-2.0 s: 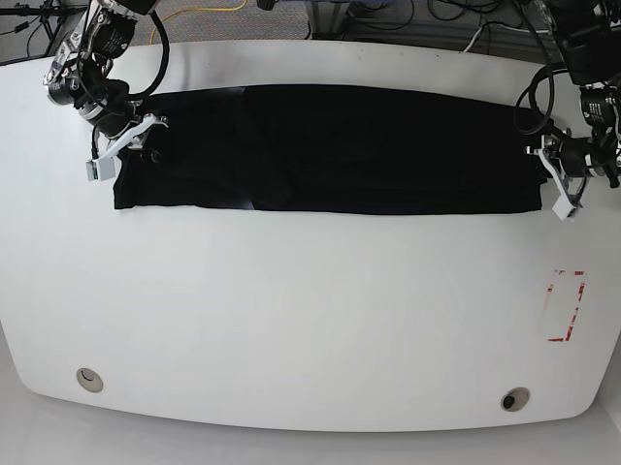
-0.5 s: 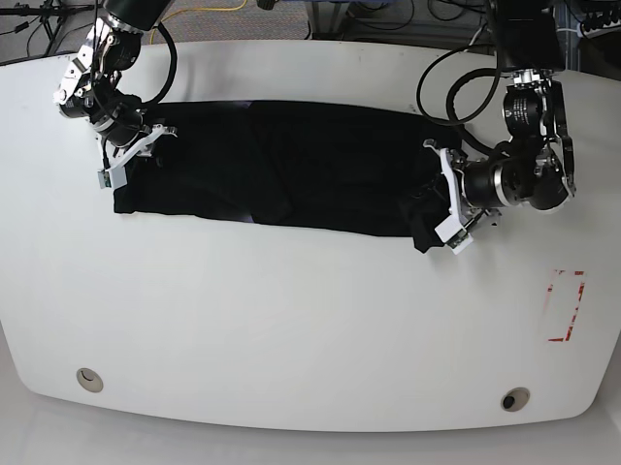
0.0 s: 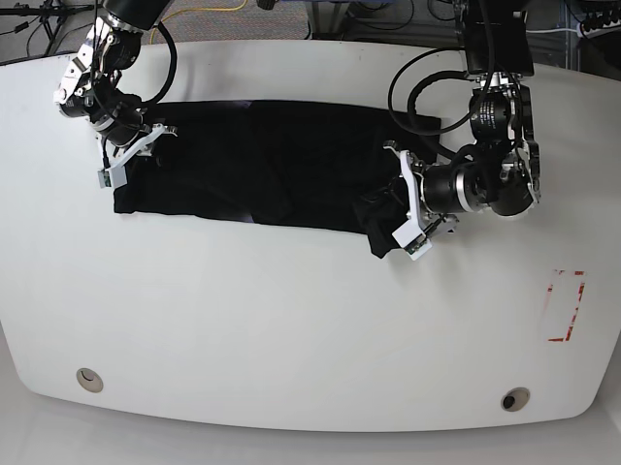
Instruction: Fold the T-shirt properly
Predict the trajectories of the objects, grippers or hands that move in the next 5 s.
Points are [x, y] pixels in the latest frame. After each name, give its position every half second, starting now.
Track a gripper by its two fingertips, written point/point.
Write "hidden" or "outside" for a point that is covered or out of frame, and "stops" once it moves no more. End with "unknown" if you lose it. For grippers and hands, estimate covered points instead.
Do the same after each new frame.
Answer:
robot's left gripper: [364, 202]/[361, 199] [349, 197]/[346, 193] [345, 199]/[335, 188] [315, 229]/[301, 207] [391, 238]/[379, 224] [392, 214]/[388, 210] [387, 183]/[384, 179] [392, 183]/[389, 180] [394, 183]/[390, 180] stops
robot's right gripper: [172, 163]/[163, 162] [172, 163]/[163, 162] [172, 163]/[163, 162] [172, 164]/[163, 163] [171, 164]/[162, 163] [163, 177]/[152, 179] [151, 182]/[105, 183] [128, 177]/[101, 165] [138, 172]/[114, 157] [167, 174]/[149, 167] [156, 174]/[153, 174]

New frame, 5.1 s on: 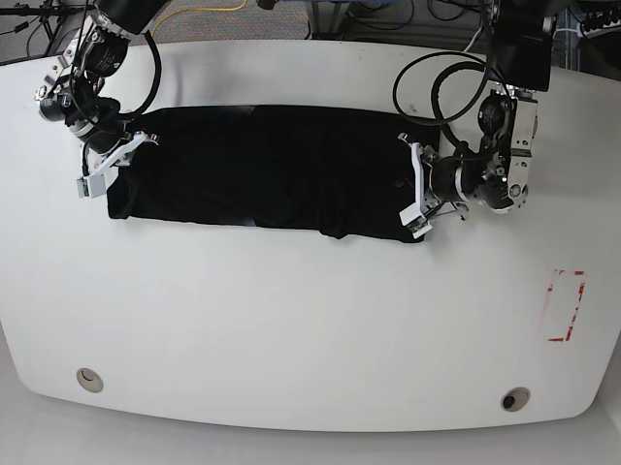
black T-shirt with sun print: [278, 171] [273, 176] [279, 181] [292, 186] [300, 190] [308, 190] [313, 189] [316, 187] [314, 187] stops
robot's left gripper: [397, 186]/[394, 182] [381, 190]/[378, 186] [346, 183]/[343, 178] [333, 191]/[330, 187] [335, 200]/[332, 196] [339, 210]/[336, 206] [388, 246]/[382, 241] [476, 265]/[470, 262] [466, 237]/[460, 233] [366, 195]/[361, 187] [343, 152]/[340, 143]
robot's right gripper: [153, 179]/[149, 178] [181, 195]/[177, 196] [223, 204]/[219, 206] [269, 215]/[265, 217] [282, 212]/[278, 214] [292, 210]/[288, 213] [341, 185]/[307, 213] [347, 191]/[304, 225] [323, 193]/[279, 226] [283, 246]/[265, 256] [275, 257]/[263, 263]

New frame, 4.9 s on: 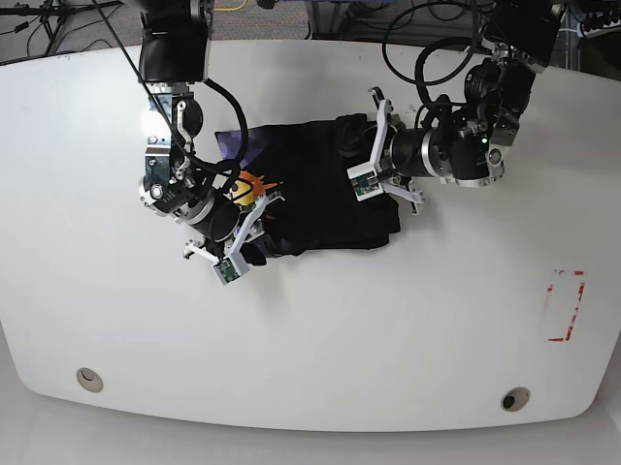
black T-shirt with sun print: [311, 187] [305, 183] [304, 181] [332, 183] [331, 185] [332, 187] [367, 199] [394, 206] [399, 206] [400, 207] [415, 211]
robot's left gripper: [343, 159]/[340, 150] [360, 160]/[357, 152] [366, 210]/[362, 202] [353, 265]/[350, 256] [344, 206]/[340, 198] [357, 174]/[352, 167] [393, 199]/[388, 191] [395, 250]/[390, 241] [391, 239]/[383, 234] [398, 227]/[369, 218] [416, 221]/[389, 211]
robot's right gripper: [275, 258]/[262, 264] [261, 233]/[249, 238] [260, 187]/[249, 194] [271, 189]/[259, 198] [269, 194]/[257, 203] [269, 190]/[257, 199] [240, 200]/[227, 209] [225, 197]/[212, 205] stops

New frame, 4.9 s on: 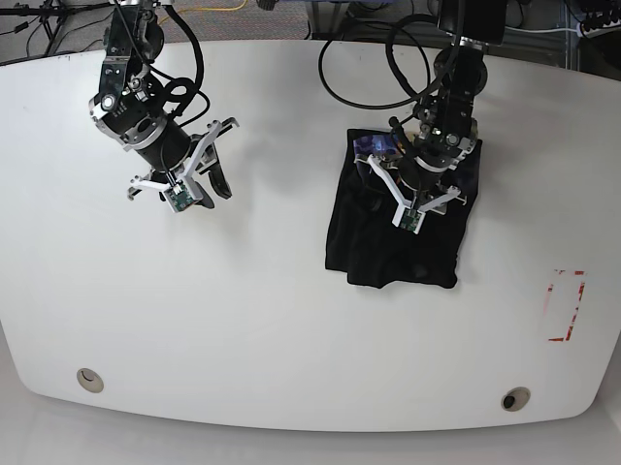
black T-shirt with sun print: [403, 207] [478, 214] [561, 199] [600, 183] [607, 174] stops
robot's left gripper: [408, 218]/[380, 209] [486, 229]/[460, 217] [576, 207]/[553, 195] [615, 185]/[592, 176] [612, 218]/[588, 204] [556, 258]/[525, 251] [488, 163]/[456, 157] [475, 47]/[446, 40] outside outside outside
robot's right gripper: [226, 198]/[213, 206] [225, 199]/[212, 207] [226, 199]/[212, 208] [228, 202]/[214, 211] [225, 214]/[212, 223] [193, 216]/[179, 222] [192, 128]/[179, 133] [196, 32]/[182, 37] outside outside outside

